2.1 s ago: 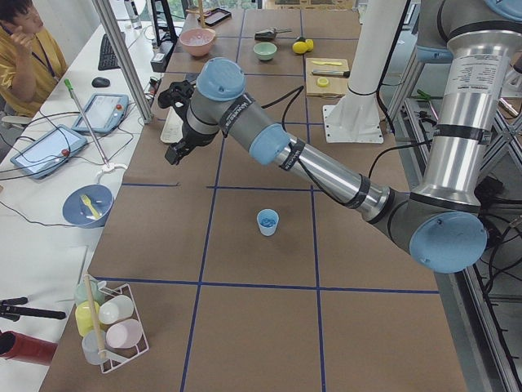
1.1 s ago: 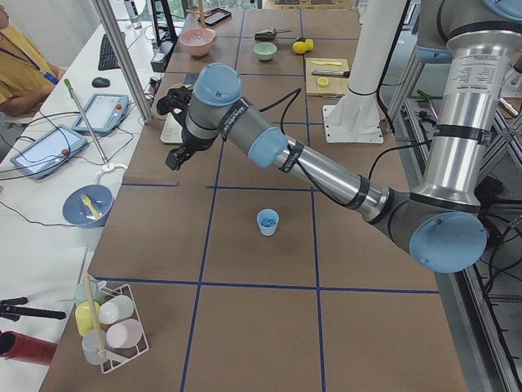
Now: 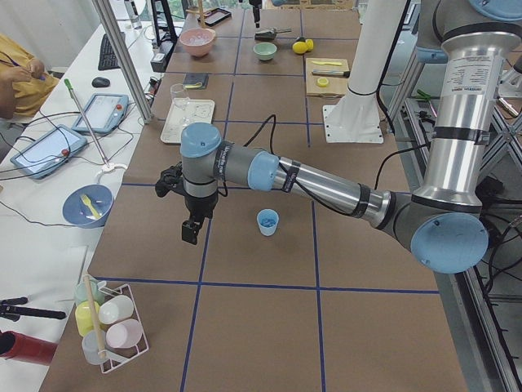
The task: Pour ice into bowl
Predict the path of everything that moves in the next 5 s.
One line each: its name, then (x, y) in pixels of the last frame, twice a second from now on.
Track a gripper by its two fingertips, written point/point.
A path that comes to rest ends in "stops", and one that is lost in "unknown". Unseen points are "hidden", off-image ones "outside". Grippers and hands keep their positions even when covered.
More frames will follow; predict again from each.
green bowl: (265, 51) (265, 51) (265, 52) (262, 60) (260, 68) (259, 81) (263, 111) (260, 123) (260, 127) stops
robot's left gripper: (193, 242)/(208, 219) (197, 239)/(212, 216) (197, 238)/(212, 215) (196, 236)/(212, 214) (202, 229)/(218, 208) (210, 208)/(226, 189) (226, 188)/(241, 170) (242, 192)/(255, 173) (260, 210)/(266, 190) (265, 223)/(270, 202) (276, 230)/(280, 209)
robot's right gripper: (258, 31)/(256, 26) (263, 46)/(263, 40) (265, 52)/(266, 47) (265, 52)/(265, 51) (259, 54)/(259, 53) (263, 83)/(263, 83) (269, 112)/(270, 112) (265, 127)/(266, 126) (259, 126)/(267, 122) (252, 119)/(262, 115) (251, 117)/(261, 113)

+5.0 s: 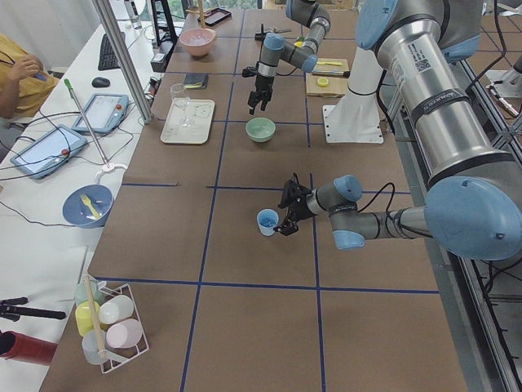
light blue cup: (268, 222) (266, 222) (264, 222) (262, 223) (262, 223) (261, 222) (260, 221) (258, 220) (255, 218) (254, 190) (253, 162)
robot's left gripper: (275, 229)/(279, 208) (280, 238)/(283, 217) (270, 238)/(273, 218) (265, 237)/(267, 217) (262, 235)/(264, 216) (260, 233)/(263, 215) (257, 233)/(259, 214) (253, 234)/(255, 216) (250, 232)/(252, 217) (244, 203)/(249, 191) (242, 156)/(249, 150)
robot's right gripper: (251, 117)/(261, 113) (252, 112)/(262, 109) (256, 107)/(266, 104) (257, 104)/(267, 101) (258, 102)/(268, 99) (258, 102)/(268, 99) (257, 101)/(267, 98) (257, 101)/(267, 98) (257, 101)/(268, 98) (252, 85)/(262, 83) (244, 68)/(253, 66)

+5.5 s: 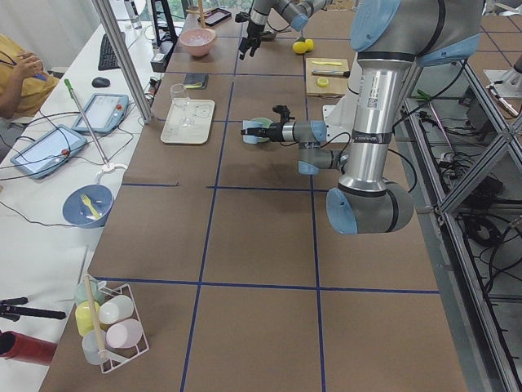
light blue cup: (252, 132) (253, 127) (254, 124) (256, 124) (256, 125) (256, 129) (257, 135) (259, 148) (259, 166) (259, 184) (260, 198)
robot's left gripper: (241, 133)/(249, 135) (243, 121)/(250, 129) (246, 115)/(250, 128) (248, 115)/(251, 130) (249, 114)/(251, 129) (249, 114)/(251, 129) (248, 129)/(252, 139) (250, 148)/(256, 150) (251, 171)/(256, 165) (252, 195)/(256, 185) (253, 212)/(256, 198)
robot's right gripper: (241, 62)/(250, 59) (241, 61)/(249, 57) (241, 60)/(250, 56) (242, 60)/(251, 56) (241, 59)/(250, 55) (241, 58)/(250, 54) (241, 57)/(250, 54) (241, 56)/(250, 53) (241, 55)/(250, 52) stops

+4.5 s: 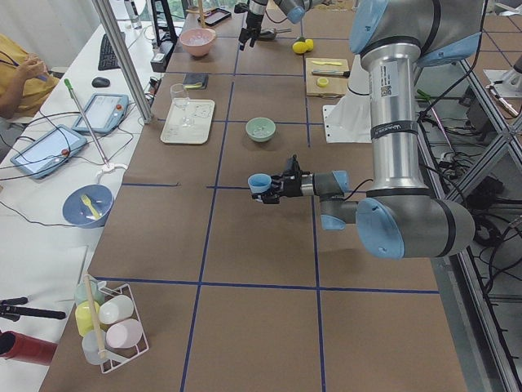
light blue cup: (259, 185) (260, 199) (260, 212) (259, 214) (258, 217) (258, 218) (261, 219) (263, 220) hidden hidden hidden
robot's left gripper: (252, 196)/(256, 185) (253, 212)/(256, 199) (253, 222)/(256, 209) (252, 225)/(255, 212) (252, 228)/(255, 215) (251, 230)/(255, 215) (252, 229)/(257, 211) (262, 232)/(271, 217) (270, 240)/(285, 228) (259, 256)/(278, 247) (226, 259)/(245, 246)
robot's right gripper: (241, 53)/(250, 50) (241, 52)/(250, 49) (241, 52)/(250, 48) (242, 52)/(250, 48) (242, 52)/(250, 48) (241, 51)/(250, 48) (241, 51)/(250, 47) (242, 51)/(250, 47) (245, 50)/(253, 48) (252, 61)/(260, 58) (264, 87)/(271, 83)

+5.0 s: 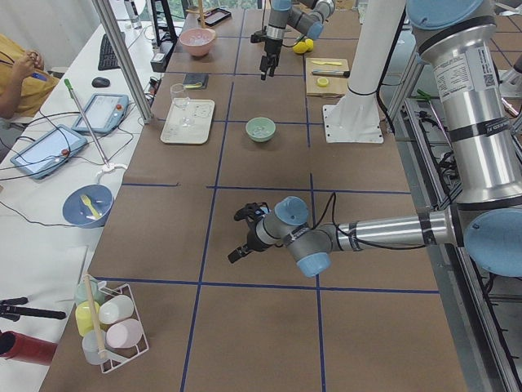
green bowl: (260, 129) (260, 129) (260, 129) (260, 129) (261, 108) (262, 85) (263, 71) (264, 64) (265, 56) stops
robot's left gripper: (229, 260)/(248, 248) (193, 243)/(213, 228) (187, 238)/(207, 222) (187, 239)/(207, 223) (192, 246)/(210, 229) (192, 242)/(210, 224) (192, 237)/(208, 218) stops
robot's right gripper: (263, 84)/(270, 81) (266, 114)/(274, 108) (264, 126)/(271, 119) (265, 128)/(268, 125) (268, 105)/(269, 105) (267, 81)/(268, 81) (266, 62)/(266, 62) (268, 51)/(268, 51) (266, 52)/(266, 52) (264, 55)/(264, 54) (263, 53)/(264, 49)

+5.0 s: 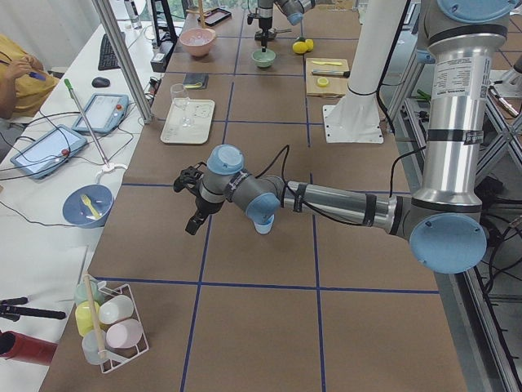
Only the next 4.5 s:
robot's left gripper: (192, 233)/(208, 214) (188, 240)/(204, 220) (194, 255)/(208, 229) (217, 274)/(228, 246) (225, 278)/(235, 250) (224, 277)/(234, 248) (235, 284)/(243, 254) (241, 284)/(245, 254) (234, 285)/(239, 255) (236, 283)/(240, 254)
robot's right gripper: (263, 54)/(264, 50) (256, 32)/(258, 27) (260, 11)/(260, 6) (262, 9)/(262, 4) (260, 9)/(259, 4) stops

